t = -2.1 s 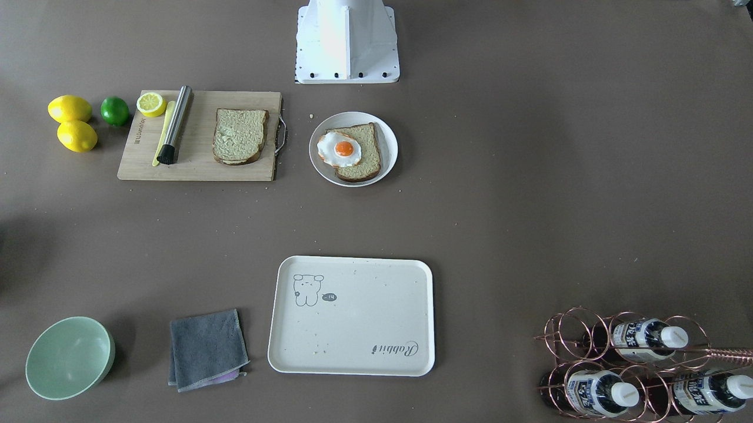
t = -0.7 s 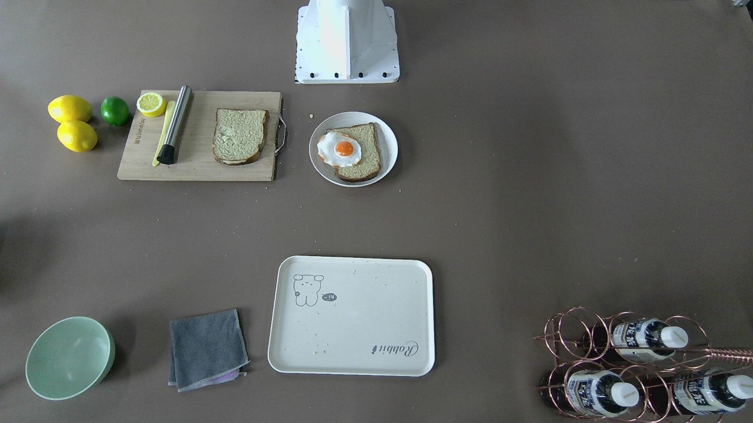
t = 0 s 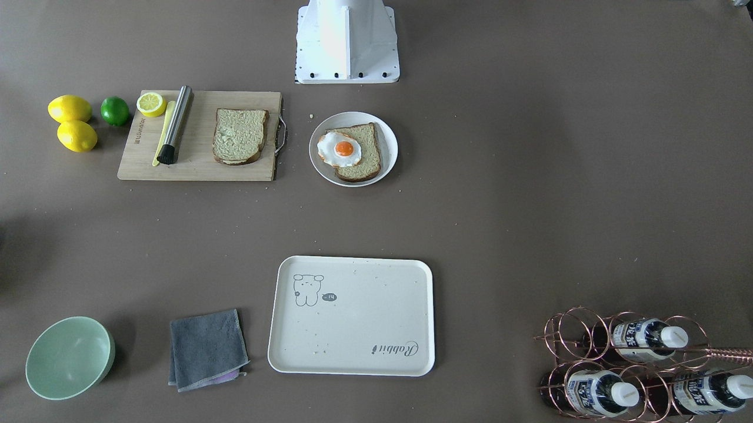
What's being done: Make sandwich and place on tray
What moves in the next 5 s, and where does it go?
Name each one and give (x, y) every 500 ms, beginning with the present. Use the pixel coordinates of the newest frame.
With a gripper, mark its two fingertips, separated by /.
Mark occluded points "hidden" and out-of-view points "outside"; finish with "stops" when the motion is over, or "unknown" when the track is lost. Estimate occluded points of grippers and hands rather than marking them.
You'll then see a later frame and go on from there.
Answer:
robot's right gripper: outside outside outside outside outside (109, 149)/(66, 154) (189, 129)/(151, 133) (216, 122)/(183, 126) (228, 124)/(199, 127) (234, 125)/(209, 128) (225, 127)/(221, 128)

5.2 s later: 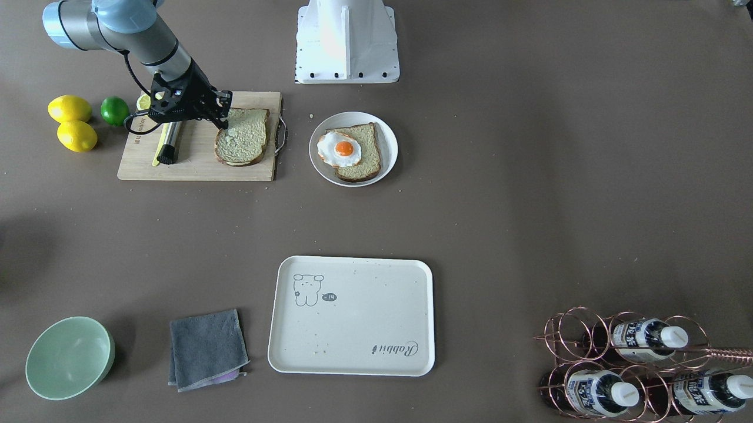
plain bread slice: (242, 136) (258, 133) (315, 124) (344, 126) (353, 135) stops
robot's left gripper: outside outside outside outside outside outside outside outside (697, 189)/(659, 188) (551, 183)/(515, 179) (450, 159)/(413, 158)
robot's right gripper: (224, 126)/(222, 127) (235, 124)/(233, 124) (299, 116)/(298, 116) (328, 110)/(327, 111) (332, 126)/(331, 127) (336, 129)/(335, 130) (337, 132)/(329, 135) (328, 143)/(317, 147) (282, 172)/(244, 180) (198, 198)/(153, 203) (139, 205)/(92, 210)

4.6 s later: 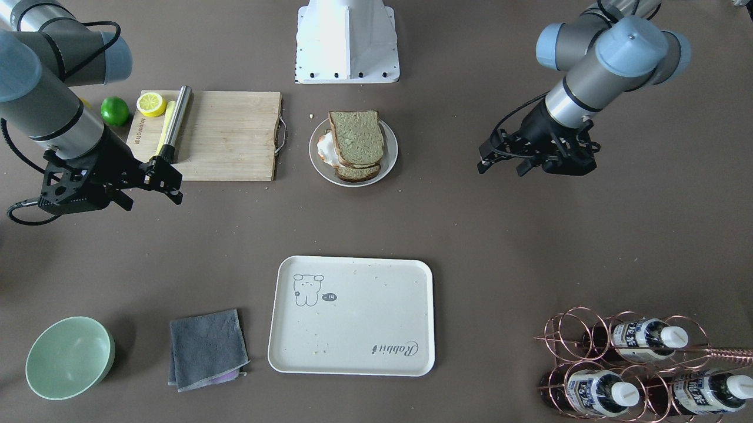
plain bread slice: (356, 139) (356, 139) (356, 139) (356, 139) (356, 139) (355, 140) (352, 143) (353, 188) (355, 250) (355, 296) (358, 318)
round white plate: (353, 149) (353, 149) (353, 149) (353, 149) (353, 149) (352, 152) (351, 155) (353, 201) (355, 264) (357, 312) (357, 335)
egg-topped bread slice: (354, 152) (354, 152) (354, 152) (354, 152) (354, 152) (353, 154) (352, 158) (353, 204) (356, 268) (357, 316) (358, 336)
fried egg: (339, 149) (339, 149) (339, 149) (339, 149) (339, 149) (337, 152) (336, 155) (336, 202) (336, 266) (338, 313) (338, 335)
robot's left gripper: (515, 176)/(479, 173) (435, 154)/(400, 152) (411, 147)/(387, 145) (405, 148)/(391, 147) (403, 153)/(390, 152) (399, 153)/(388, 153) (393, 152)/(392, 152) (398, 174)/(397, 174) (406, 247)/(405, 247) (406, 312)/(405, 312) (408, 324)/(400, 324)
robot's right gripper: (179, 201)/(133, 206) (132, 206)/(84, 211) (126, 208)/(77, 212) (124, 207)/(76, 211) stops

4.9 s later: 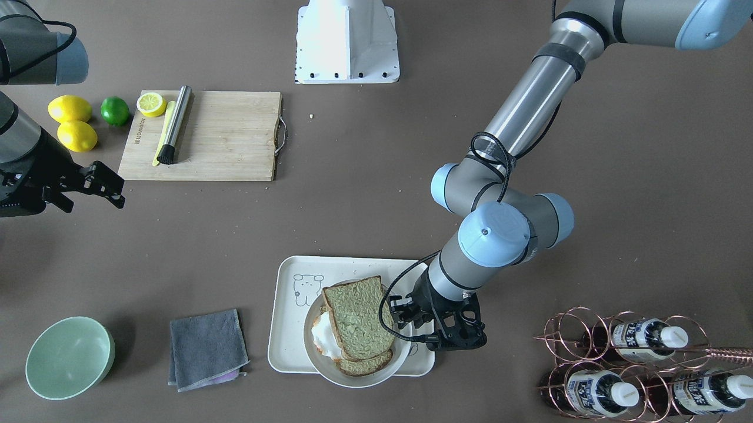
robot's left gripper: (406, 324)/(402, 324) (438, 313)/(398, 314) (534, 278)/(488, 275) (667, 245)/(615, 237) outside/(738, 190) outside outside stops
robot's right gripper: (121, 204)/(73, 207) (119, 205)/(71, 208) (100, 212)/(51, 215) (38, 225)/outside outside outside stops

